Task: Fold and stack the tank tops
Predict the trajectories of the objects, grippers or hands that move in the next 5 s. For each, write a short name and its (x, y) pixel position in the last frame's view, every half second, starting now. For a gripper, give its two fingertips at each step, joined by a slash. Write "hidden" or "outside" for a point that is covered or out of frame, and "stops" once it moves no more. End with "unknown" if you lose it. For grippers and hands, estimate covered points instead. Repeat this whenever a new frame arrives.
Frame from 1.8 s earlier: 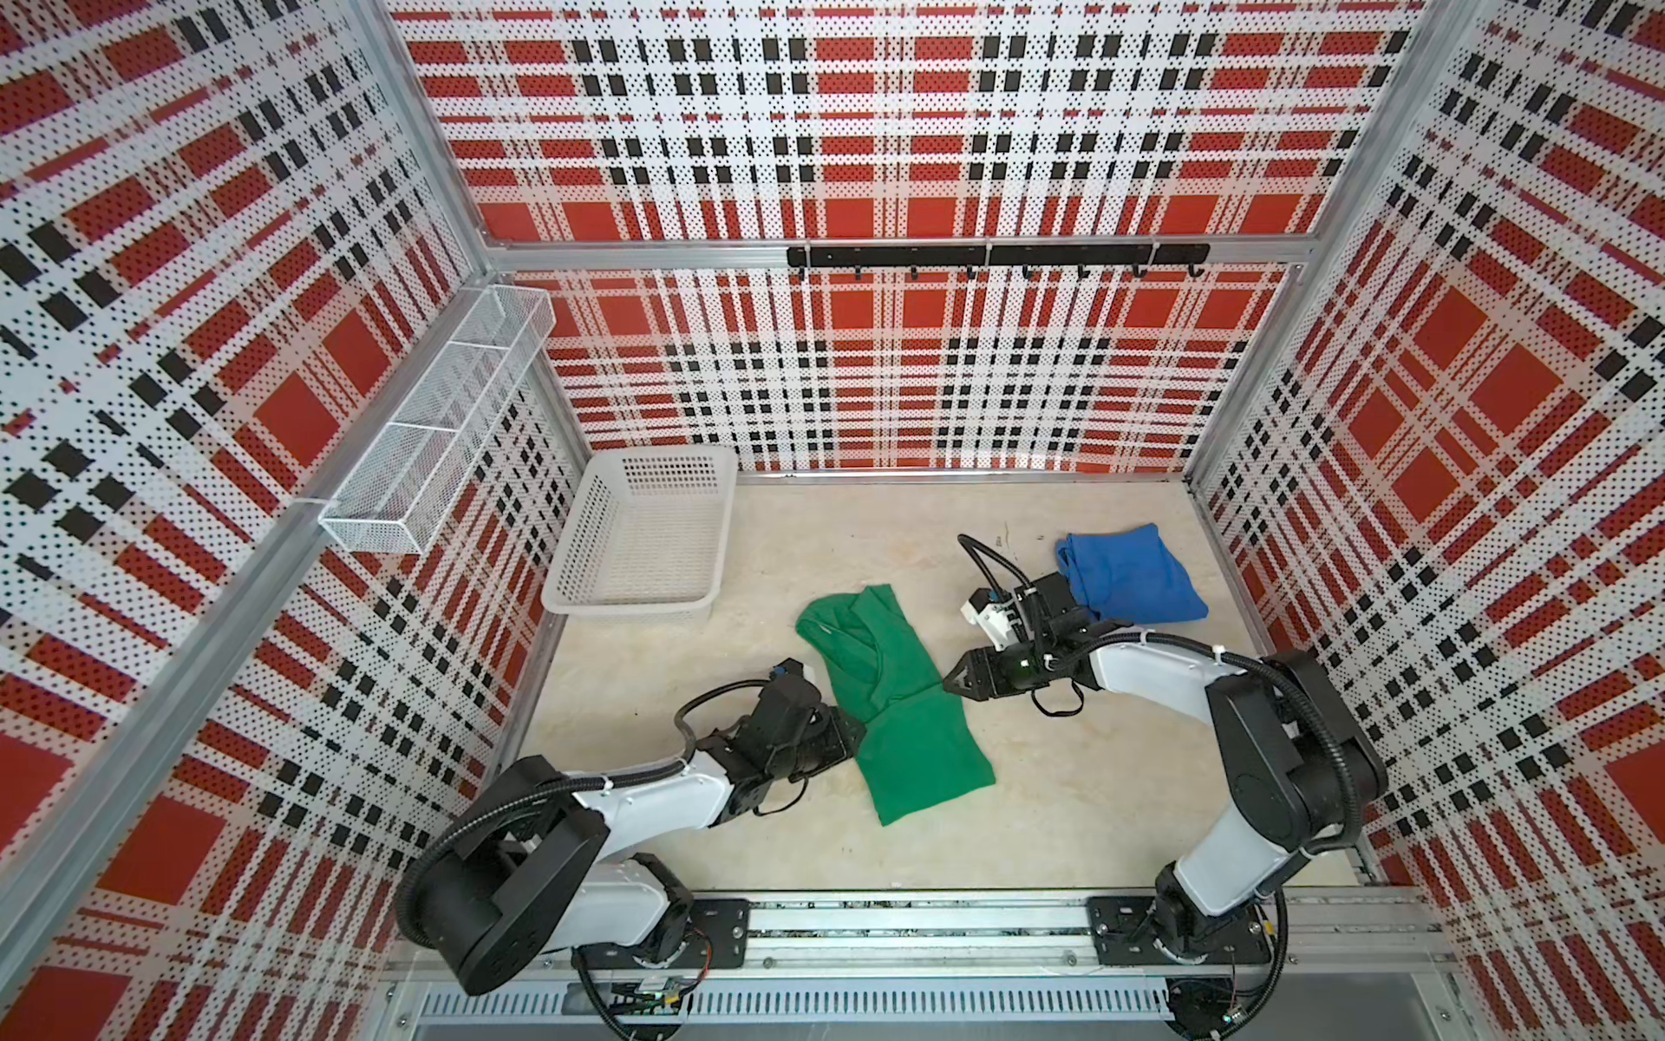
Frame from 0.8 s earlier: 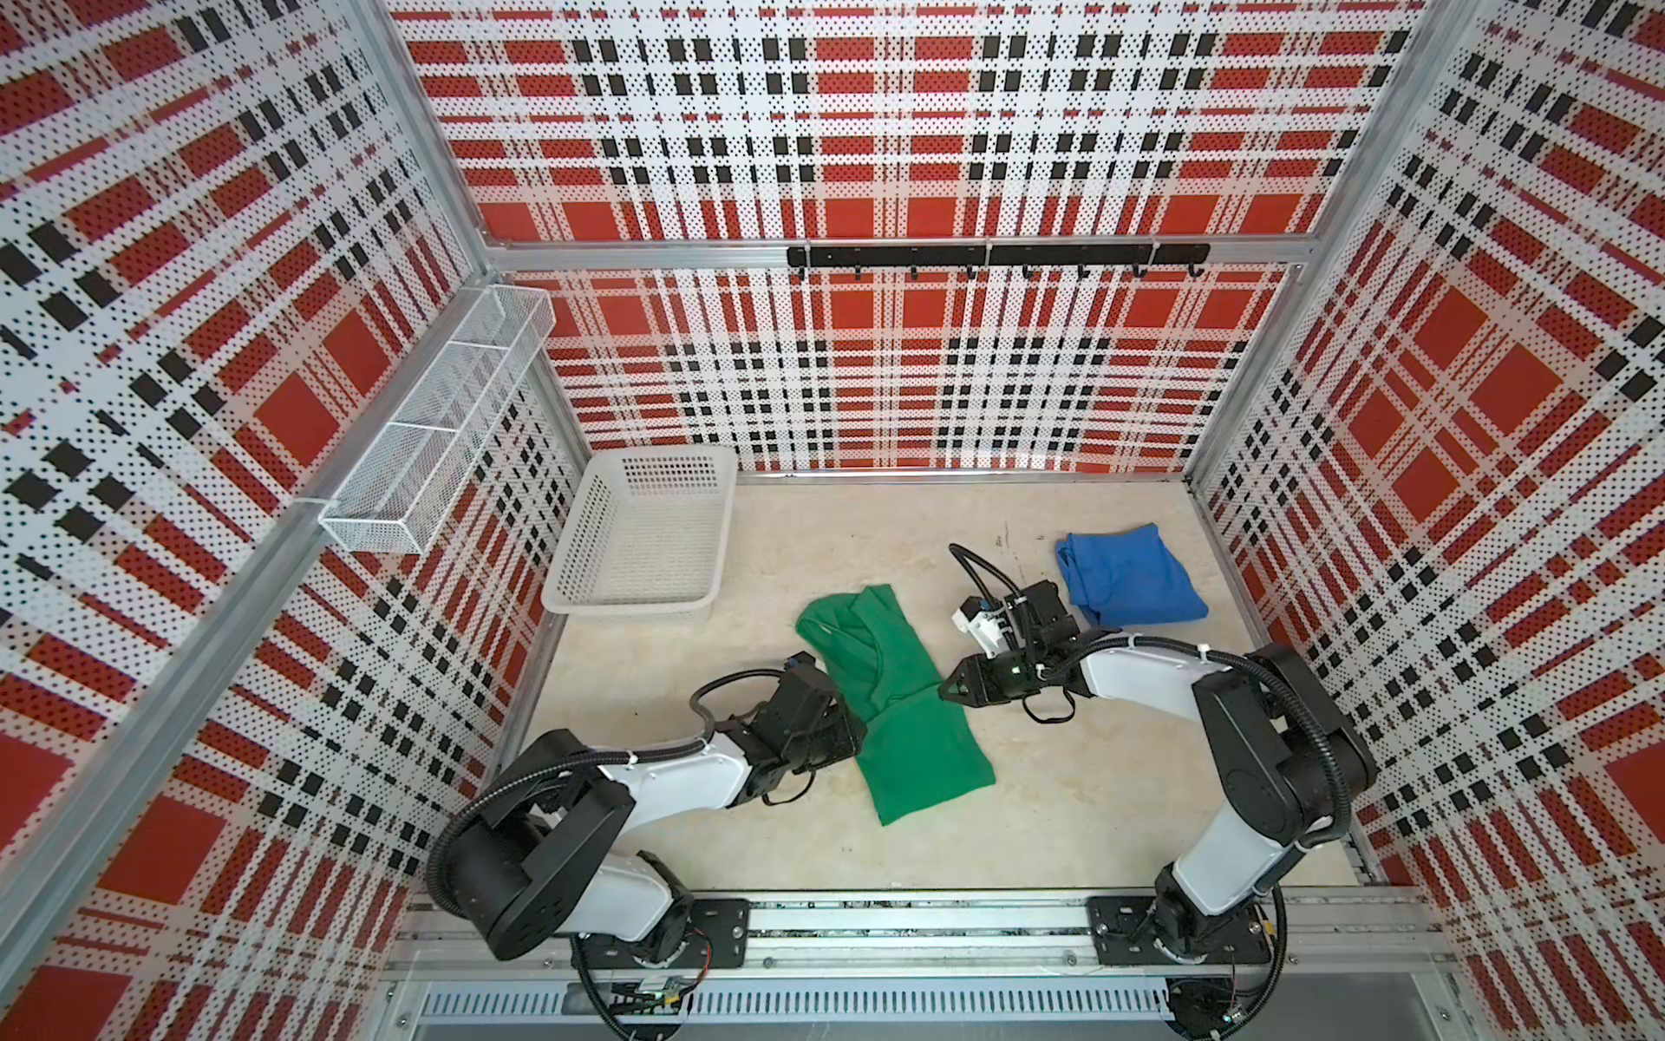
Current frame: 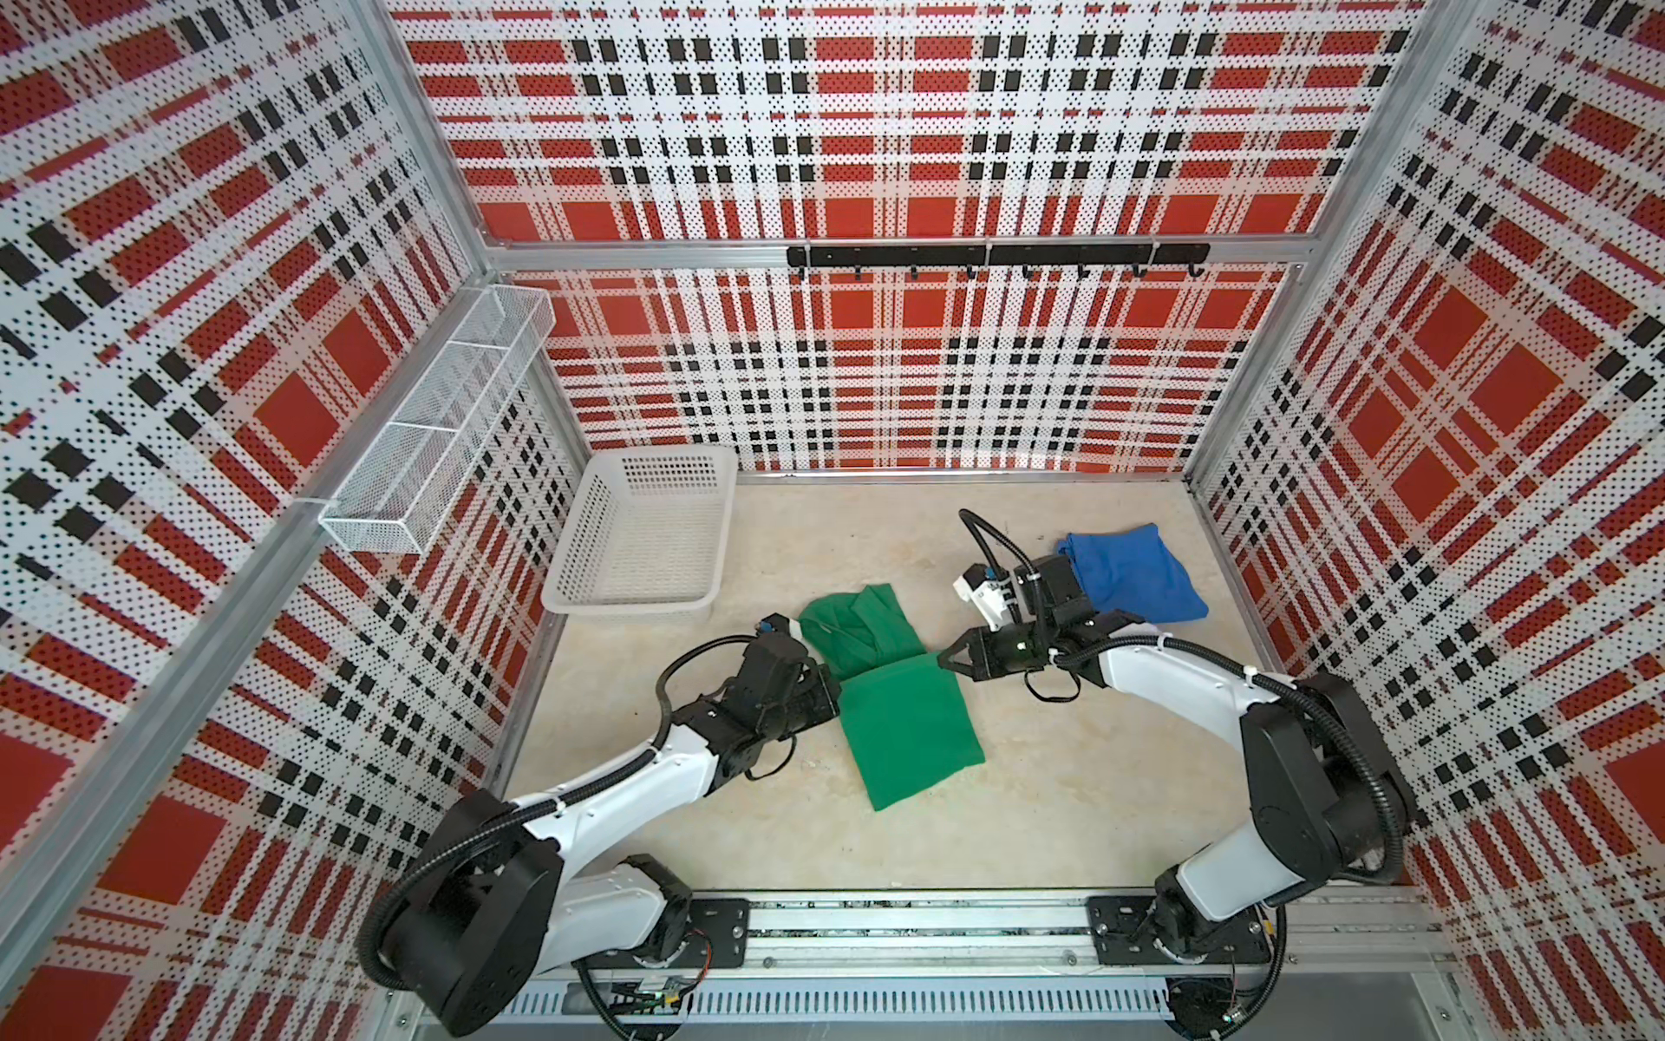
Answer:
robot's left gripper: (835, 689)/(837, 688) (819, 694)/(840, 686) (868, 677)/(893, 669) (901, 681)/(924, 674) (898, 655)/(929, 652) (877, 726)/(900, 718) (872, 710)/(897, 703) (844, 741)/(876, 731) (853, 780)/(874, 766) (858, 777)/(874, 765) (865, 771)/(866, 771)
robot's right gripper: (939, 663)/(941, 663) (930, 668)/(946, 667) (944, 702)/(955, 701) (962, 788)/(972, 791) (985, 759)/(999, 764) (933, 750)/(946, 753) (960, 743)/(975, 746) (976, 769)/(996, 775) (972, 785)/(991, 795) (959, 774)/(974, 784) (965, 780)/(967, 781)

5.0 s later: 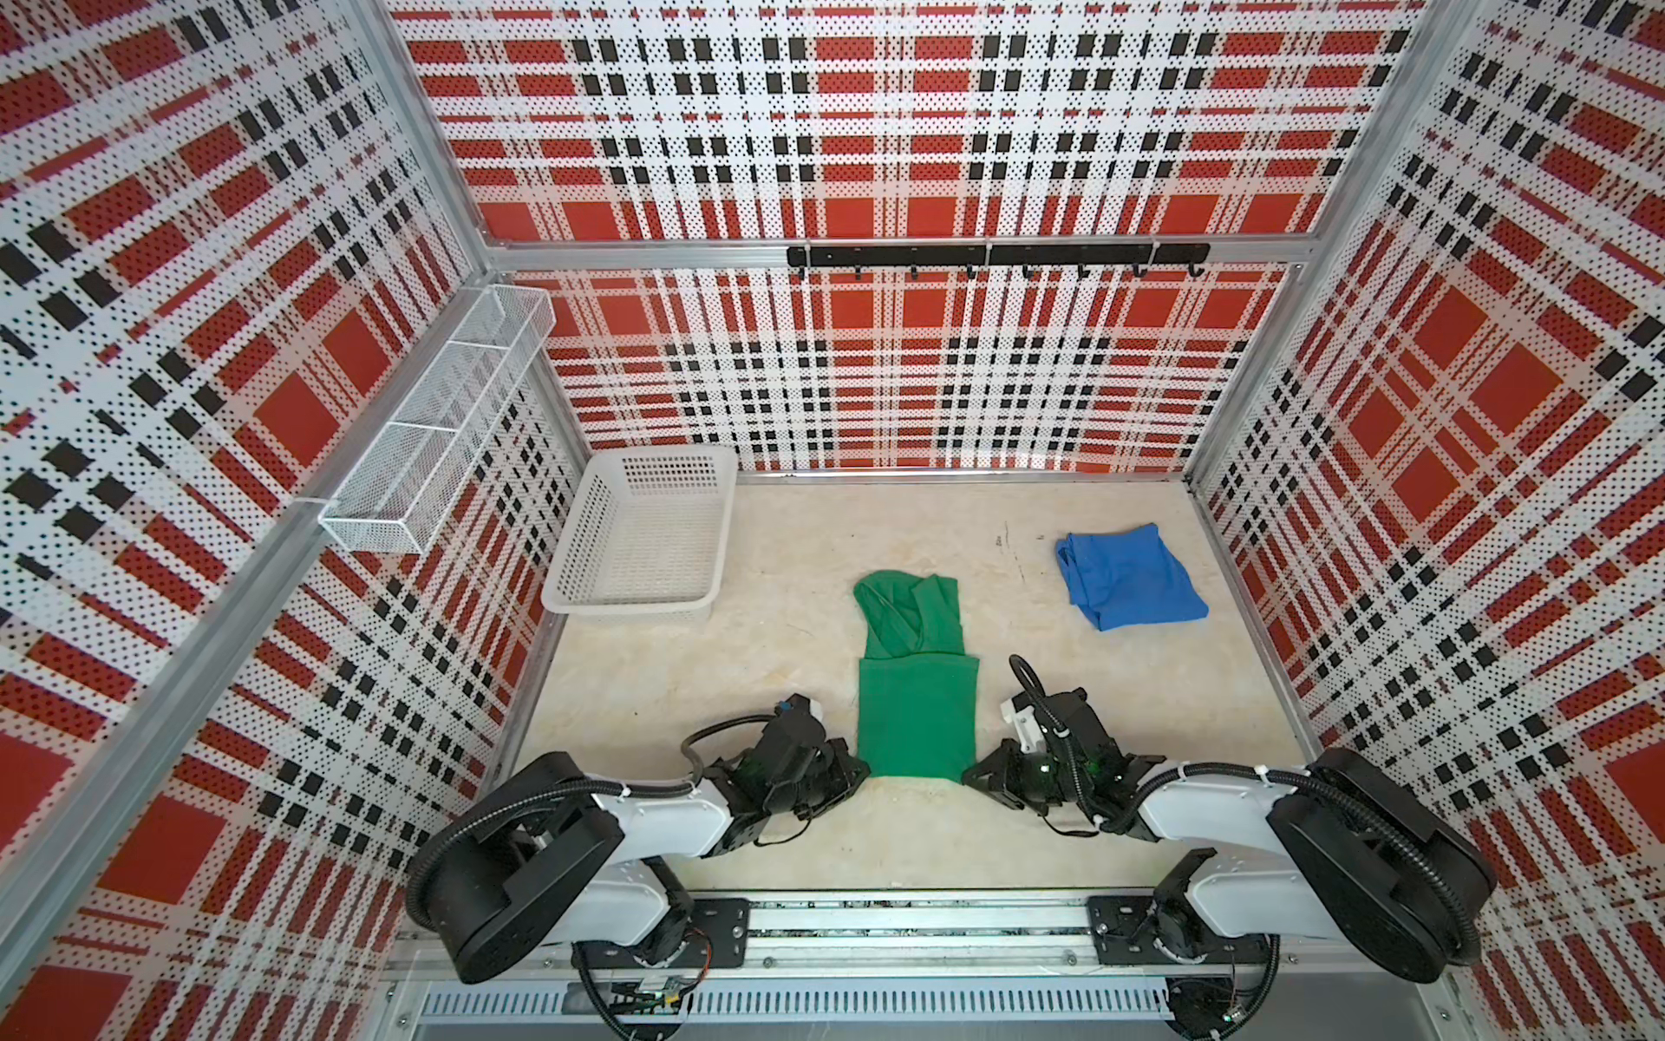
green tank top: (916, 677) (915, 668) (914, 659) (911, 649) (908, 639) (910, 630) stops
robot's left gripper: (865, 771)/(866, 771) (862, 769)/(864, 768) (864, 735)/(866, 734) (844, 672)/(846, 671) (845, 620)/(847, 620) (861, 583)/(863, 582) (855, 573)/(874, 568) (889, 565)/(910, 560) (888, 592)/(905, 585) (885, 585)/(905, 578) (861, 575)/(889, 565)
robot's right gripper: (965, 780)/(967, 781) (969, 777)/(971, 778) (971, 744)/(973, 744) (965, 678)/(967, 678) (966, 630)/(968, 630) (969, 603)/(971, 603) (965, 589)/(977, 589) (940, 616)/(956, 616) (953, 662)/(966, 666) (941, 583)/(956, 586) (954, 609)/(971, 615)

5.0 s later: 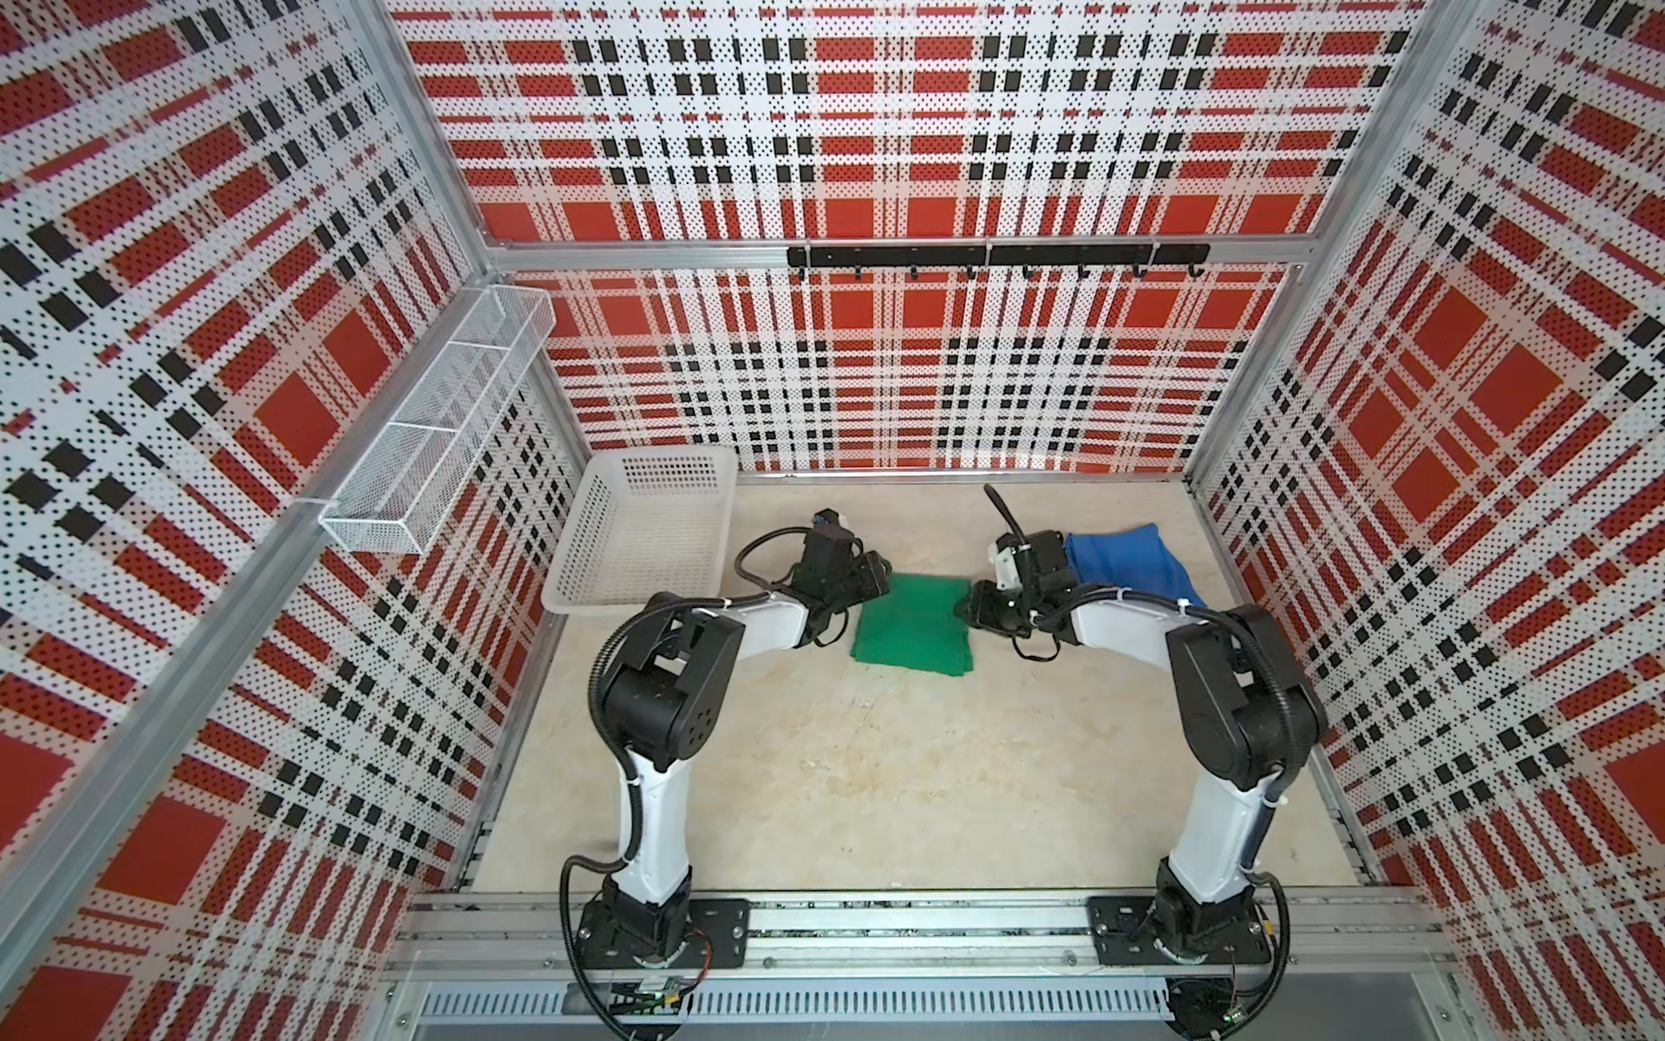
green tank top: (913, 622) (913, 622) (913, 622) (913, 620) (913, 621) (934, 608) (987, 569) (1087, 539) (1117, 555) (1125, 572) (1133, 584)
robot's left gripper: (861, 575)/(889, 565) (837, 606)/(876, 597) (861, 628)/(881, 624) (866, 625)/(874, 624) (867, 627)/(875, 625) (844, 635)/(874, 625) (804, 599)/(839, 584) (799, 610)/(835, 595) (798, 612)/(835, 597) (789, 610)/(829, 595) (772, 604)/(814, 588)
robot's right gripper: (954, 609)/(971, 615) (962, 596)/(1000, 614) (952, 634)/(977, 647) (941, 622)/(968, 636) (930, 621)/(947, 630) (944, 616)/(947, 617) (999, 556)/(1002, 556) (1102, 513)/(1105, 513) (1145, 573)/(1148, 574) (1156, 553)/(1199, 561) (1104, 577)/(1146, 588)

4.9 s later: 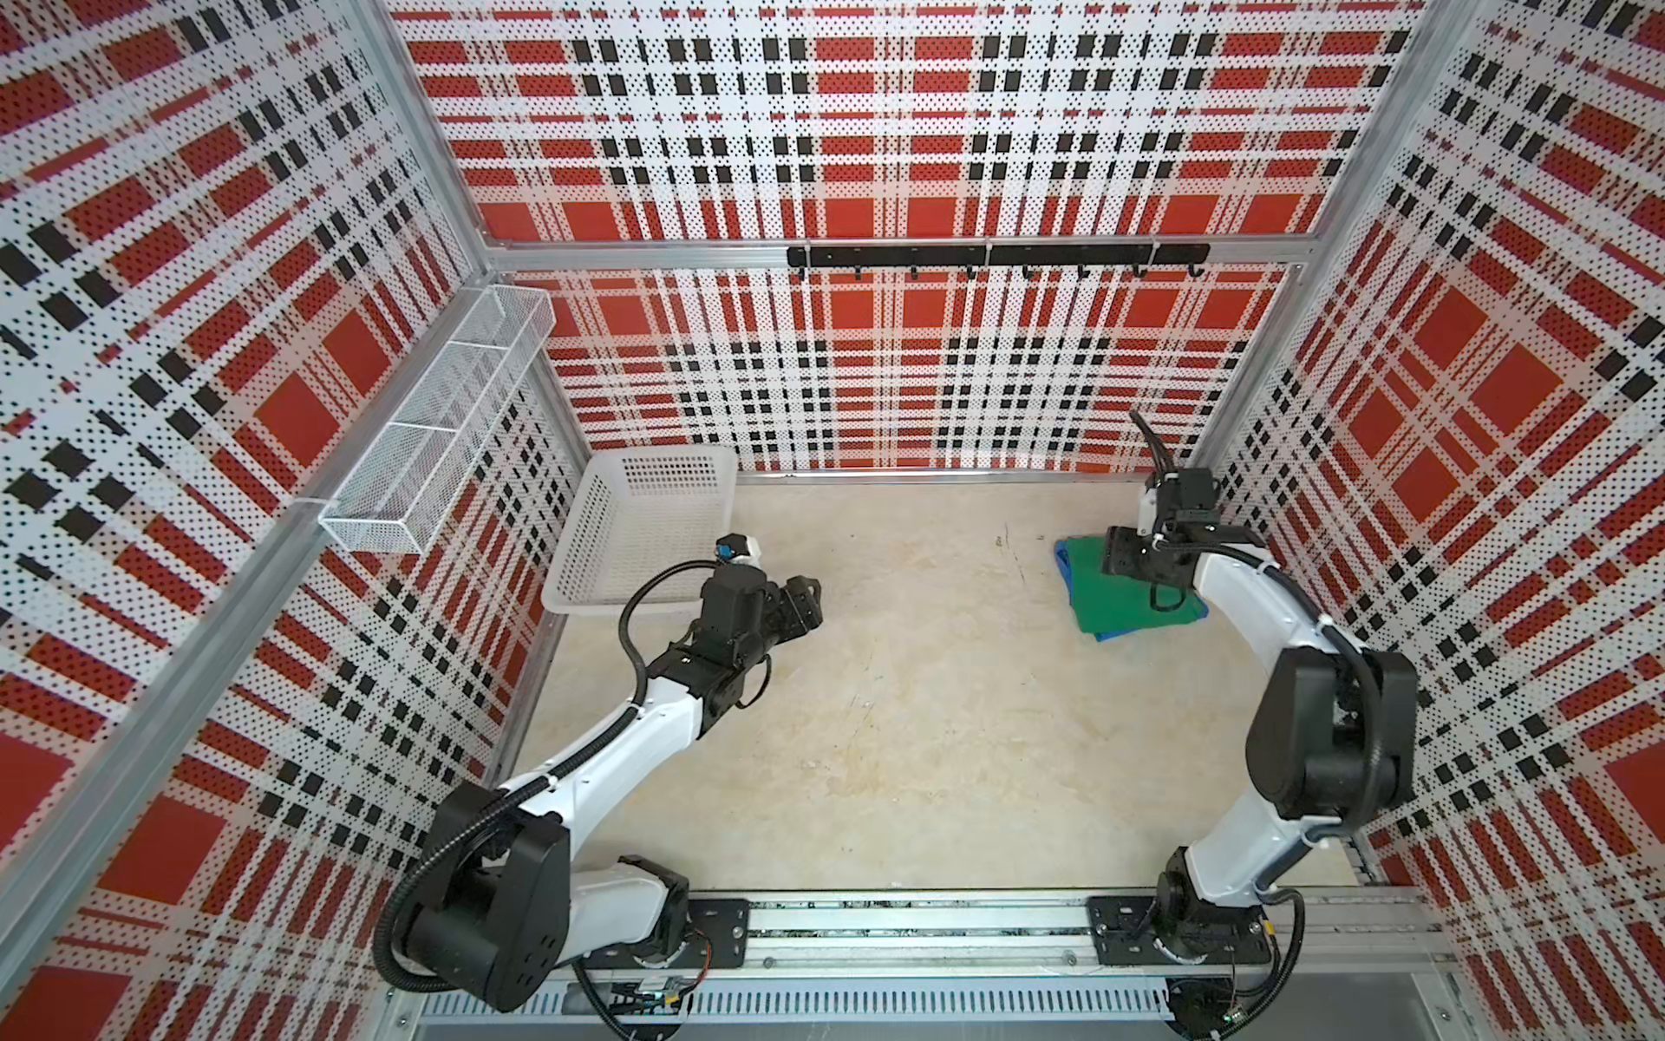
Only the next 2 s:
robot's left gripper: (775, 600)/(817, 585) (751, 613)/(796, 595) (645, 601)/(709, 572) (601, 637)/(664, 609) (624, 611)/(687, 591)
robot's right gripper: (1107, 554)/(1149, 563) (1118, 574)/(1165, 588) (1100, 559)/(1169, 559) (1073, 632)/(1138, 630) (1087, 607)/(1154, 609)

